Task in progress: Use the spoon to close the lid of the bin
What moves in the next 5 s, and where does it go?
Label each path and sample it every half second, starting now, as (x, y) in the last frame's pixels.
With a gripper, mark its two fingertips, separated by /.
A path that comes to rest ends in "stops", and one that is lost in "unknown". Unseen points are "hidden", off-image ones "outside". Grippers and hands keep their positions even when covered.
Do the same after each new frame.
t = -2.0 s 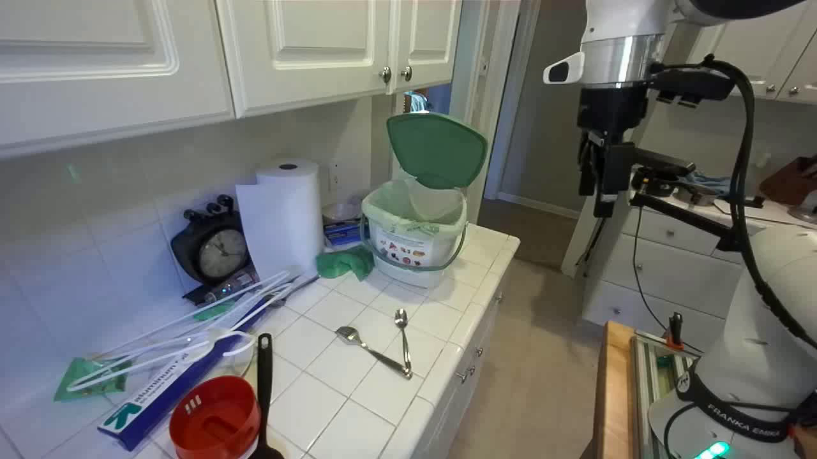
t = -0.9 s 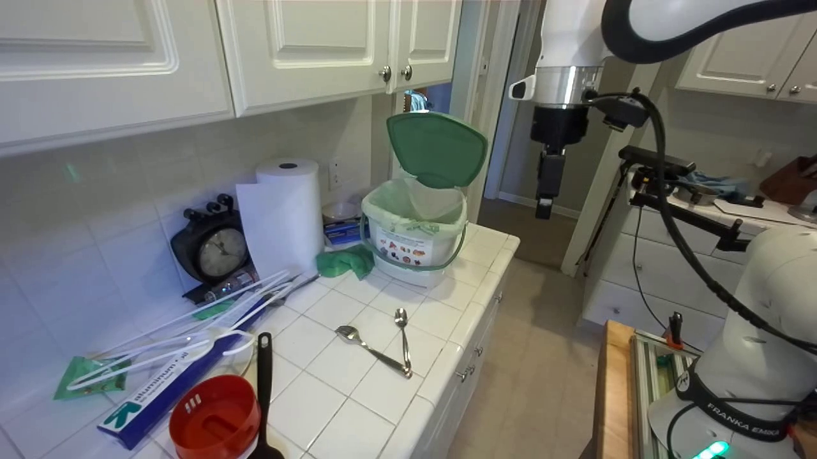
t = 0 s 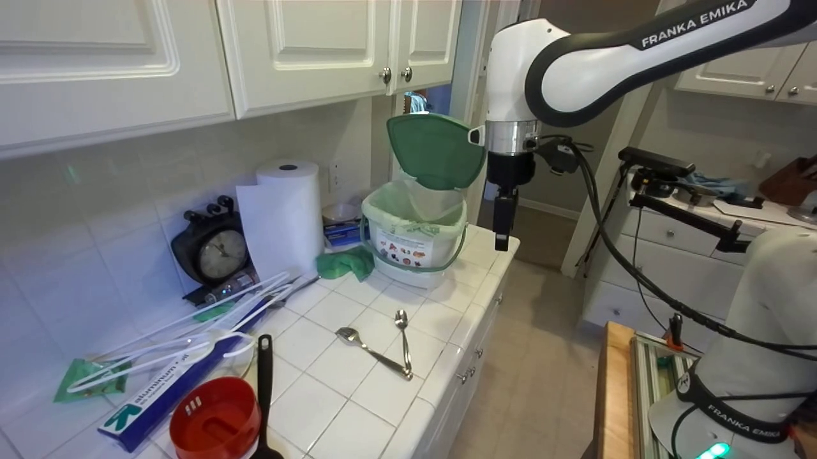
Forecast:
gripper: (507, 228)/(501, 247) (497, 224)/(479, 240) (476, 238)/(450, 249) (461, 263)/(433, 273) (452, 279)/(421, 290) (443, 291)/(411, 304) (438, 303)/(407, 317) (428, 308)/(397, 322) (422, 315)/(392, 331) stops

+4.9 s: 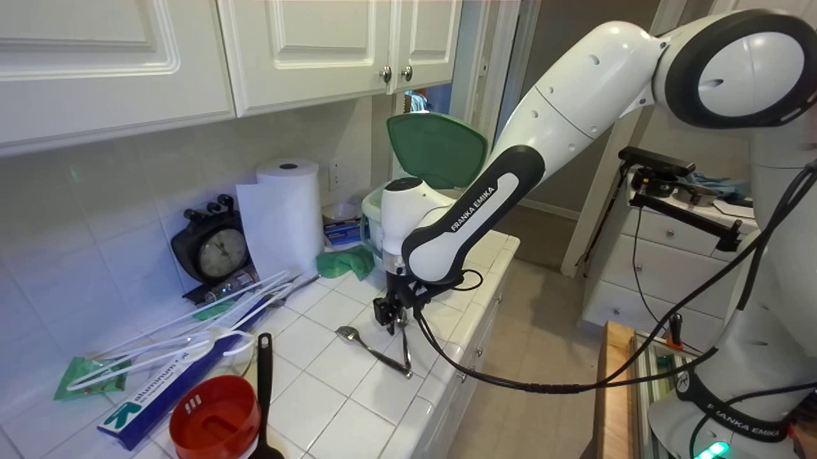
metal spoon: (405, 339) (405, 339) (408, 336) (409, 335) (407, 330) (401, 313) (401, 295) (412, 273) (422, 251) (441, 233) (454, 223)
gripper: (416, 319)/(392, 331) (416, 322)/(394, 334) (406, 331)/(401, 333) (405, 330)/(403, 332) (403, 327)/(401, 328) (395, 312)/(393, 313) (393, 290)/(390, 291) (397, 270)/(395, 271) (414, 244)/(412, 245) (435, 226)/(432, 226) (457, 207)/(454, 208)

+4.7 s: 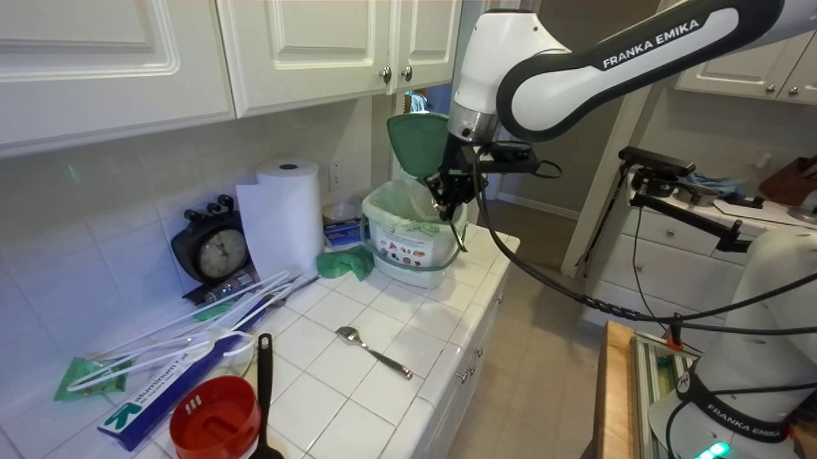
metal spoon: (452, 226) (456, 221) (461, 215) (469, 193) (476, 174) (483, 157) (488, 143) (494, 132) (499, 123) stops
gripper: (446, 218)/(443, 218) (457, 209)/(454, 209) (457, 209)/(454, 210) (463, 189)/(460, 189) (473, 167)/(470, 167) (481, 151)/(478, 151) (488, 137)/(486, 136) (491, 133)/(489, 132) (499, 122)/(497, 121) (501, 117)/(499, 116) (504, 112)/(502, 112)

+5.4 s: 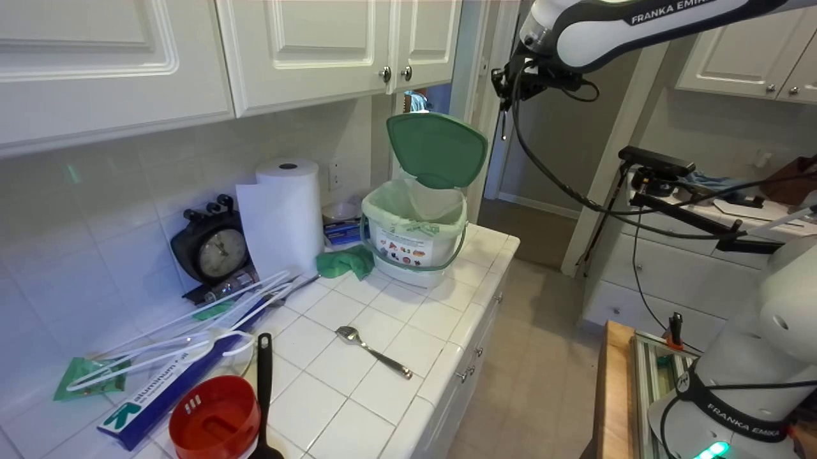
metal spoon: (504, 117) (489, 116) (476, 112) (464, 126) (449, 144) (432, 162) (418, 182) (412, 205) (406, 227) (404, 244) (406, 262)
green bin lid: (437, 150) (437, 150) (434, 150) (419, 191) (414, 207) stops
gripper: (505, 109)/(503, 108) (489, 110)/(487, 109) (478, 105)/(475, 105) (466, 116)/(463, 115) (453, 129)/(451, 129) (430, 148)/(428, 147) (417, 175)/(415, 175) (410, 201)/(407, 201) (402, 220)/(400, 220) (399, 236)/(396, 237) (401, 255)/(399, 256)

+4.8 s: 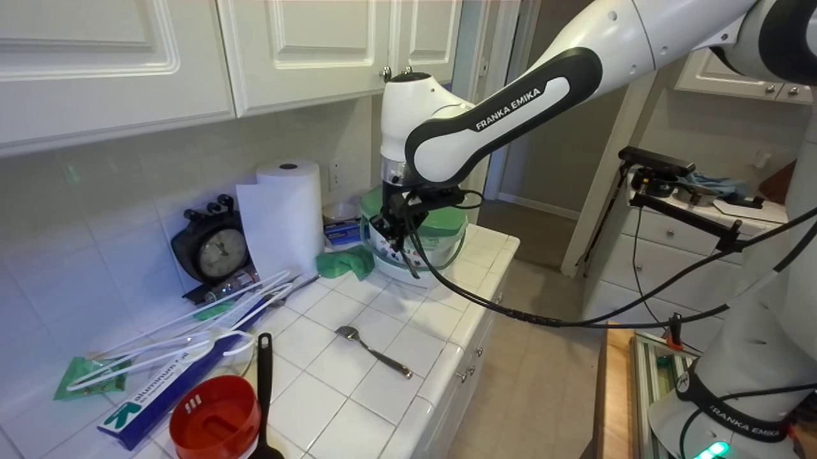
metal spoon: (403, 255) (409, 272) (414, 289) (415, 301) (417, 311) (421, 319) (422, 321) stops
gripper: (399, 248)/(396, 249) (405, 266)/(402, 266) (408, 285)/(406, 286) (410, 298)/(408, 299) (412, 309)/(410, 310) (414, 315)/(412, 317) (413, 318)/(411, 319) (414, 319)/(412, 321) (416, 321)/(414, 322) stops

